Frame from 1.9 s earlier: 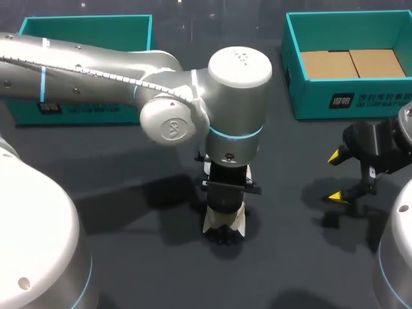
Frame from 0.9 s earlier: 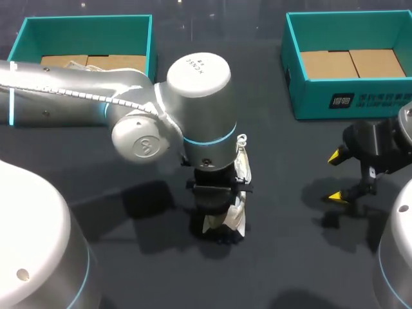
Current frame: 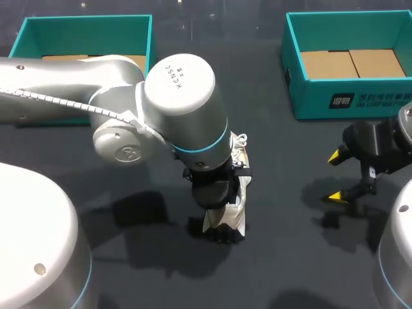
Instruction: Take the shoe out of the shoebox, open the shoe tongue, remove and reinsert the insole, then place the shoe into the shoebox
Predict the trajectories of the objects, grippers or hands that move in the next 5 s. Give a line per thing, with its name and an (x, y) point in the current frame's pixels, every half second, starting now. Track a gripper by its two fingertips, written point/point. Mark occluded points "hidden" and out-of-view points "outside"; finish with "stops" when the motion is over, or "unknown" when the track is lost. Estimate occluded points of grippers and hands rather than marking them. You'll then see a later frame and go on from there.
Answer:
robot's left gripper: (225, 193)/(225, 193) (226, 183)/(224, 183) (230, 178)/(223, 178) (231, 175)/(220, 175) (232, 180)/(217, 179) (235, 182)/(217, 181) (236, 175)/(214, 174) (240, 174)/(212, 172) (238, 163)/(212, 161) (238, 150)/(212, 148) (235, 133)/(220, 132)

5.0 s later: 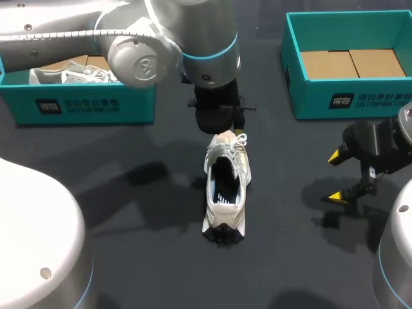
robot's left gripper: (235, 133)/(220, 132) (234, 151)/(225, 150) (229, 166)/(220, 165) (225, 178)/(218, 177) (232, 179)/(224, 178) (232, 184)/(223, 184) (219, 169)/(201, 173) (230, 163)/(193, 180) (228, 168)/(203, 199) (217, 175)/(211, 213) (221, 184)/(218, 222)

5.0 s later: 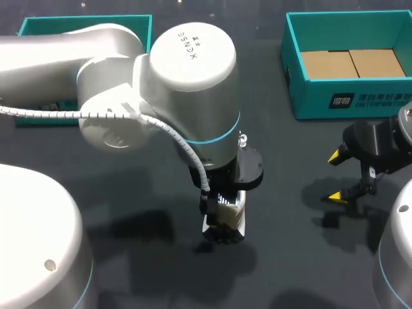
beige and white sneaker: (226, 187) (226, 187) (226, 187) (226, 187) (226, 187) (226, 183) (223, 173) (211, 142) (193, 112) (167, 77) (137, 54)
robot's left gripper: (221, 184)/(218, 222) (223, 200)/(221, 235) (222, 208)/(221, 243) (223, 218)/(220, 253) (225, 217)/(223, 249) (221, 234)/(220, 242) (221, 221)/(221, 227) (205, 185)/(205, 191) (193, 166)/(193, 172) (154, 122)/(153, 128) (125, 103)/(124, 108)

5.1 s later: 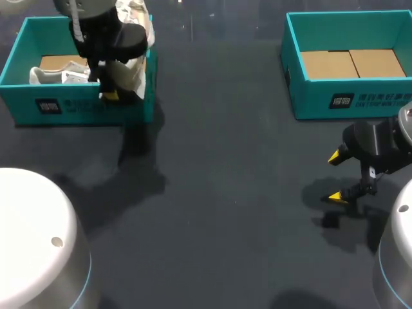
beige and white sneaker: (127, 46) (106, 29) (70, 6) (56, 5) (43, 4) (42, 3) (47, 3) (56, 4) (64, 7) (68, 14) (72, 21)
robot's left gripper: (113, 91)/(112, 96) (95, 71)/(93, 75) (52, 38)/(50, 42) (52, 27)/(50, 30) (24, 12)/(22, 15) (24, 7)/(22, 10) (14, 7)/(9, 9) (13, 9)/(7, 11) (7, 11)/(1, 11) (14, 12)/(8, 12) (16, 19)/(11, 18)

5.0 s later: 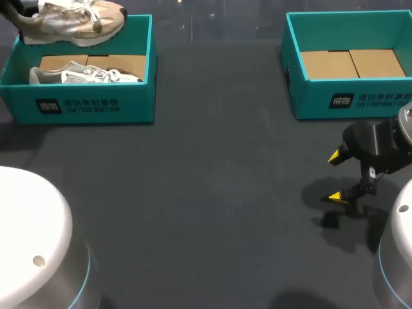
beige and white sneaker: (72, 21) (74, 26) (77, 30) (80, 35) (86, 42) (88, 46) (91, 50) stops
robot's left gripper: (16, 19)/(11, 18) (26, 30)/(20, 29) (27, 31)/(22, 30) (32, 36)/(26, 35) (39, 42)/(33, 41) (41, 48)/(36, 47) (42, 54)/(37, 53) (45, 57)/(40, 56) (48, 58)/(39, 57) (52, 51)/(39, 49) (58, 39)/(33, 37)

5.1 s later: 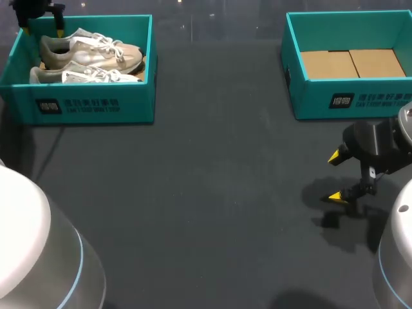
robot's left gripper: (58, 36)/(31, 34) (54, 30)/(21, 29) (52, 33)/(19, 31) (45, 50)/(12, 50) (49, 68)/(16, 67) (49, 73)/(18, 73) (48, 78)/(21, 78) (48, 85)/(24, 85) (48, 91)/(26, 91) (40, 94)/(31, 94) (38, 93)/(31, 93)

